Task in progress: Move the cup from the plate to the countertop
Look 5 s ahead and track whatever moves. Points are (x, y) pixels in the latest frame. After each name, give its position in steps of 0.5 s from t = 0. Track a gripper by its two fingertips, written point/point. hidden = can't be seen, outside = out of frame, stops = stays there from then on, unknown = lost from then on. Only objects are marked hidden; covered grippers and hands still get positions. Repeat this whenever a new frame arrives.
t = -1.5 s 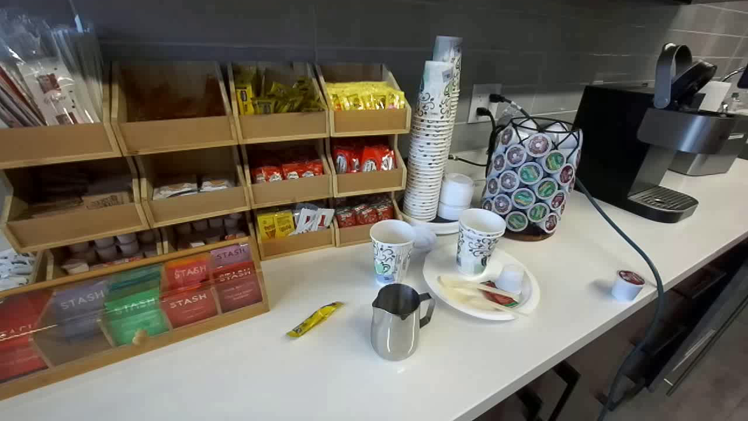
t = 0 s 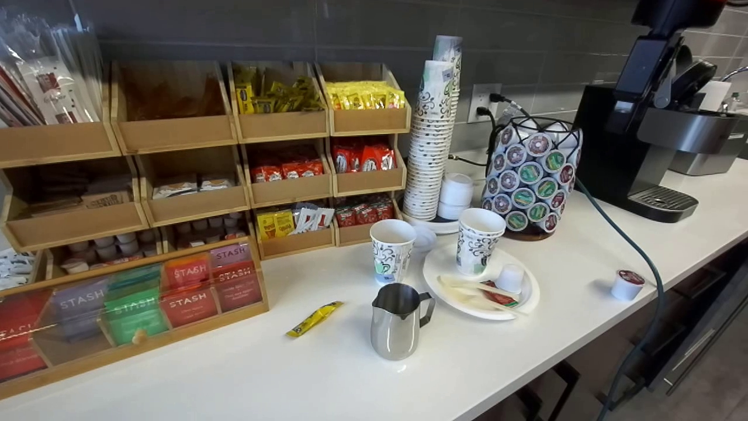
patterned paper cup: (478, 241) (478, 241) (478, 241) (478, 241) (477, 241) (472, 239) (496, 227) (559, 226) (618, 238) (625, 231) (630, 221)
gripper: (631, 119)/(616, 132) (555, 146)/(541, 165) (499, 193)/(491, 216) (474, 212)/(473, 233) (471, 227)/(472, 237) (474, 232)/(474, 233) (488, 196)/(488, 197) (559, 198)/(559, 199) (616, 221)/(615, 221) (624, 217)/(623, 217) (643, 193)/(641, 193)

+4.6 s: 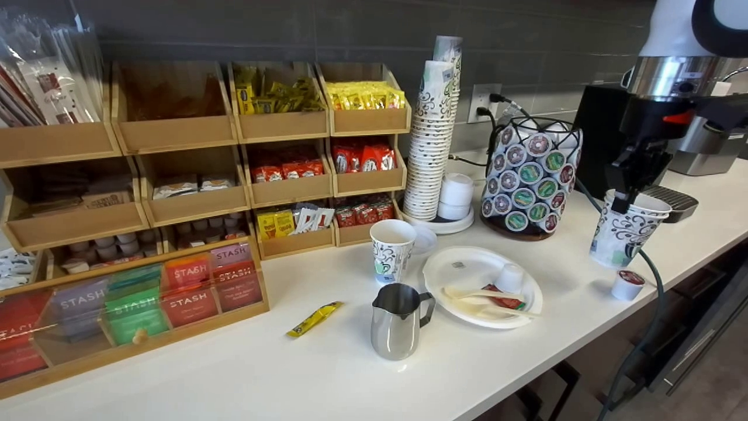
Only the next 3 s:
patterned paper cup: (625, 229) (631, 219) (636, 209) (625, 208) (614, 216) (609, 231) (608, 242)
gripper: (622, 211)/(620, 212) (644, 191)/(642, 191) (636, 191)/(634, 192) (617, 192)/(615, 193) (610, 195)/(609, 196) (603, 221)/(601, 222) (613, 205)/(593, 209)

